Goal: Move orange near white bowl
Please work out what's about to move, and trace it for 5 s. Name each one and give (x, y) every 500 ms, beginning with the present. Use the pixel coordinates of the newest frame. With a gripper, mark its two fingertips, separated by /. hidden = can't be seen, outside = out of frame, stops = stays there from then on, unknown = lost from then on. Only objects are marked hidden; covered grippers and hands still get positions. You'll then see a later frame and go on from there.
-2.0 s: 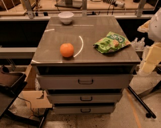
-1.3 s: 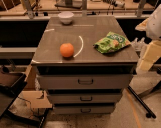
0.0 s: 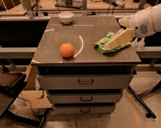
robot gripper with yellow fingers: (107, 47)/(119, 22) (104, 47)/(117, 22) (101, 48)/(115, 22) (92, 50)/(107, 26) (84, 52)/(100, 30) (78, 54)/(93, 33) (72, 55)/(87, 36) (67, 56)/(82, 38) (64, 57)/(78, 41) (61, 56)/(73, 42) (59, 53)/(68, 44)

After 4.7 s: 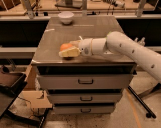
orange: (67, 50) (65, 51) (65, 51) (64, 51) (67, 48) (71, 40) (76, 29) (79, 20) (80, 16) (80, 14) (79, 17)
robot gripper with yellow fingers: (60, 54)/(70, 43) (59, 53)/(66, 44) (59, 52)/(65, 44) (58, 52)/(65, 44) (61, 48)/(67, 41) (65, 41)/(72, 34) (70, 29)/(77, 23) (73, 20)/(81, 14) (74, 15)/(82, 11) (75, 12)/(82, 9) (73, 16)/(81, 13)

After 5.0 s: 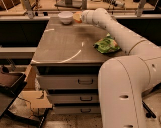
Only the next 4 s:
orange: (79, 17) (78, 18) (78, 18) (79, 19) (78, 21) stops
robot gripper with yellow fingers: (73, 16)/(81, 13) (73, 17)/(81, 14) (73, 17)/(82, 14) (73, 18)/(82, 16) (73, 20)/(82, 17) (73, 21)/(81, 18) (72, 21)/(81, 18) (71, 22)/(82, 18) (68, 23)/(86, 18)

